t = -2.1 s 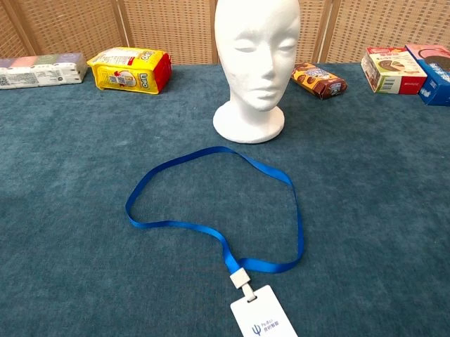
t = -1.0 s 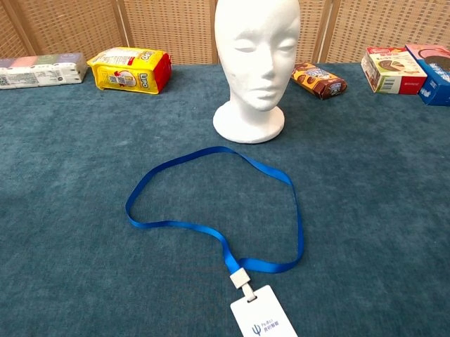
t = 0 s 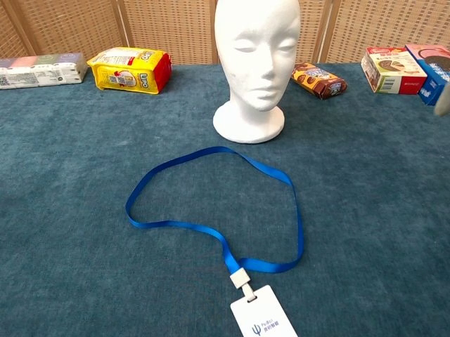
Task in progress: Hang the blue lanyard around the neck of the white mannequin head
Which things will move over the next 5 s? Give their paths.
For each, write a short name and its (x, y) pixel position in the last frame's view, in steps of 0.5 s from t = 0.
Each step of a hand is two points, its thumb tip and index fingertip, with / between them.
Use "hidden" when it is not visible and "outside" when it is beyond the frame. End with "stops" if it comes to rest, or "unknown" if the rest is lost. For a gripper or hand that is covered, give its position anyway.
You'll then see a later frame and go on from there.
right robot hand: (449, 137)/(438, 114) (379, 171)/(364, 151) (340, 180)/(320, 163) (317, 183)/(296, 170) (302, 194)/(281, 184) (299, 200)/(278, 190) (305, 201)/(287, 193) (307, 202)/(290, 194) (307, 204)/(292, 197) (306, 206)/(293, 198) (303, 205)/(294, 199)

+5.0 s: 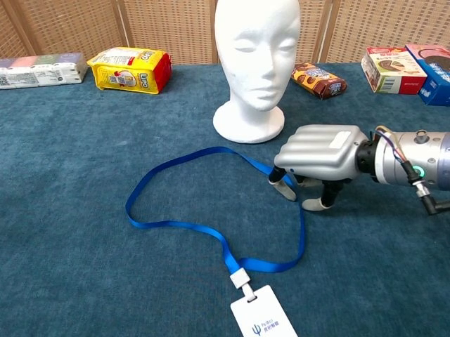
left robot hand: outside outside outside outside outside (17, 153)/(40, 124) (54, 174)/(90, 151) (84, 194)/(107, 181) (105, 202)/(124, 192) (120, 205)/(139, 197) (125, 205)/(143, 197)
right robot hand: (303, 205)/(295, 199) (300, 202)/(293, 198) (297, 202)/(292, 198) (296, 201)/(292, 197) (297, 200)/(294, 196) (299, 198)/(296, 193) (300, 196)/(297, 191) (301, 196)/(298, 192) (301, 197)/(299, 193) (302, 197)/(300, 193) (304, 197)/(303, 193)

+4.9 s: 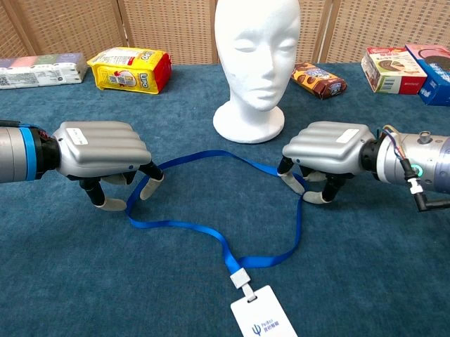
blue lanyard with white badge: (230, 239) (231, 239) (231, 239) (231, 239) (231, 239) (231, 239) (231, 239) (231, 238) (226, 230) (219, 208) (213, 154)
left robot hand: (125, 206)/(143, 197) (127, 204)/(144, 196) (123, 206)/(141, 199) (122, 210)/(141, 202) (128, 208)/(144, 201) (129, 205)/(131, 200) (129, 202)/(130, 198) (128, 196)/(128, 192) (118, 172)/(117, 166) (108, 134)/(105, 129) (98, 80)/(96, 74)
right robot hand: (304, 197)/(303, 192) (306, 198)/(304, 194) (306, 199)/(304, 194) (305, 199)/(304, 195) (305, 200)/(303, 196) (306, 200)/(303, 197) (305, 198)/(303, 194) (306, 195)/(304, 190) (304, 176)/(302, 171) (301, 146)/(298, 141) (302, 89)/(300, 82)

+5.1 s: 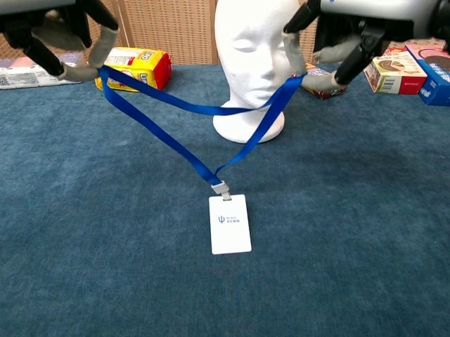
blue lanyard with white badge: (212, 146) (208, 103) (203, 51) (203, 35) (212, 6) (224, 8) (231, 11) (240, 14) (250, 19) (247, 28) (248, 31)
left robot hand: (97, 72)/(94, 66) (91, 16)/(84, 7) outside outside outside outside outside outside outside outside outside
right robot hand: (302, 81)/(300, 74) (305, 18)/(303, 10) outside outside outside outside outside outside outside outside outside

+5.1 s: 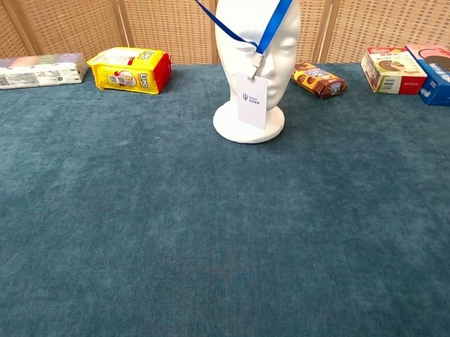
blue lanyard with white badge: (249, 31) (252, 31) (251, 33) (249, 38) (248, 40) (246, 49) (242, 84) (240, 139) stops

